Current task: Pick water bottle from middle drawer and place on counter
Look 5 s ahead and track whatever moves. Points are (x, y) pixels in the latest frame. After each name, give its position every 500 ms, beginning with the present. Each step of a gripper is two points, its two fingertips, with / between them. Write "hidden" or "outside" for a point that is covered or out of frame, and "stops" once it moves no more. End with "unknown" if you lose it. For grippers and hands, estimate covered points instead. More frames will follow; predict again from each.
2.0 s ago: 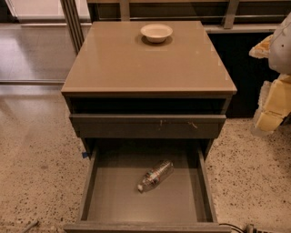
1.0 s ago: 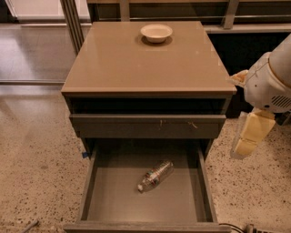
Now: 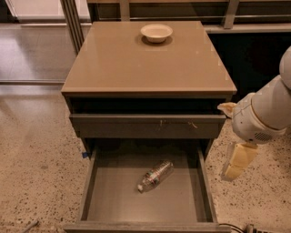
robot gripper with yellow fingers: (218, 107)/(226, 178) (194, 131)/(202, 199) (177, 142)/(184, 204) (173, 146)/(179, 205) (161, 156)/(168, 209) (161, 158)/(169, 209) (161, 160)/(170, 209) (157, 160)/(162, 208) (152, 161)/(155, 206) (150, 160)/(154, 203) (151, 162)/(153, 198)

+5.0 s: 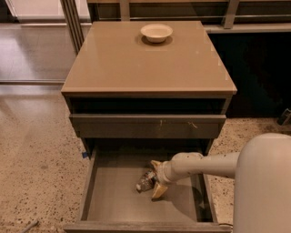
clear plastic water bottle: (155, 176) (155, 178) (155, 180) (154, 179) (151, 175) (144, 157) (141, 152) (144, 137) (142, 110) (135, 83) (122, 58)
robot gripper with yellow fingers: (151, 162)/(153, 198) (151, 166)/(152, 193) (151, 171)/(150, 188) (149, 170)/(149, 187) (146, 167)/(146, 184) (137, 148)/(139, 167) (134, 142)/(137, 162) (136, 127)/(138, 147) (133, 100)/(137, 122) (125, 73)/(130, 96) (111, 47)/(118, 70)

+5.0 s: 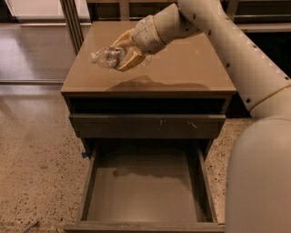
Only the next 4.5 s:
clear plastic water bottle: (122, 58) (120, 52) (125, 42) (124, 49) (124, 61) (124, 64) (126, 69) (125, 71) (124, 70) (123, 69)
robot gripper with yellow fingers: (111, 47)/(118, 70) (111, 42)/(116, 63) (116, 32)/(121, 53) (115, 39)/(120, 59) (114, 51)/(120, 70) (113, 55)/(120, 74) (115, 61)/(122, 79) (115, 62)/(122, 81) (114, 61)/(121, 79) (113, 60)/(120, 79)

